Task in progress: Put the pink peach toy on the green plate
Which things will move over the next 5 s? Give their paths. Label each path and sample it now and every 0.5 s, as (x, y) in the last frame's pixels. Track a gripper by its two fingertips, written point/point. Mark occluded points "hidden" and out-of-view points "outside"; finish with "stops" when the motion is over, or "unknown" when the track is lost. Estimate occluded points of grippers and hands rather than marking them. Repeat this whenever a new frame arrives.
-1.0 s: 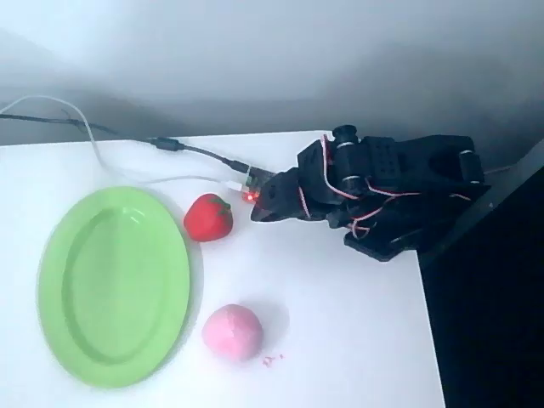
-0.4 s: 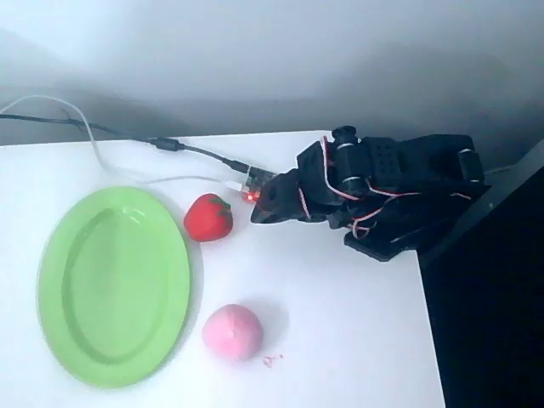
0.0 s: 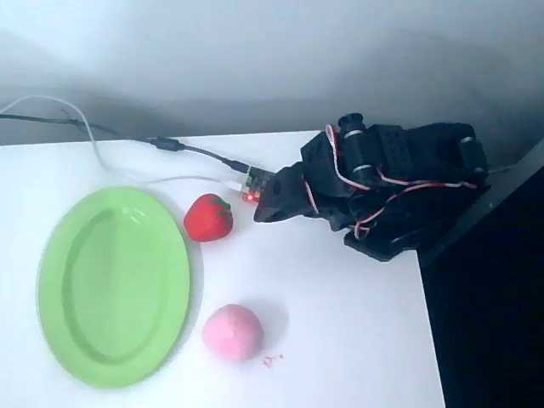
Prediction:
pink peach toy: (233, 333) (233, 333) (233, 333) (232, 336) (205, 319) (161, 290) (132, 278) (130, 287) (128, 283) stops
gripper: (229, 215)/(229, 215) (170, 304)/(229, 302) (196, 388)/(256, 369) (193, 398)/(250, 376) (189, 405)/(200, 401) (120, 338)/(130, 337) (75, 295)/(85, 295) (79, 305)/(89, 304) (66, 307)/(122, 298) (48, 256)/(120, 252) (195, 184)/(196, 184)

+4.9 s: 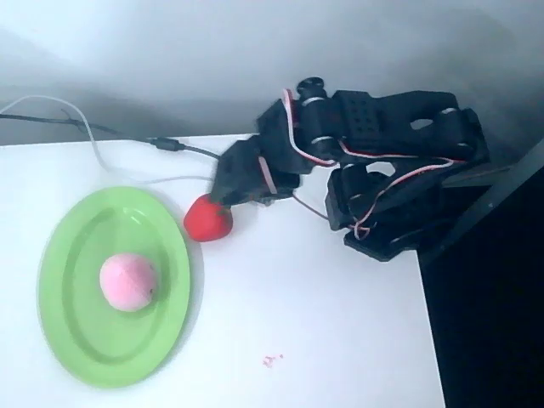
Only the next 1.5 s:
gripper: (168, 187)/(174, 189) (245, 194)/(245, 194) (247, 207)/(247, 207) (247, 210)/(247, 210)

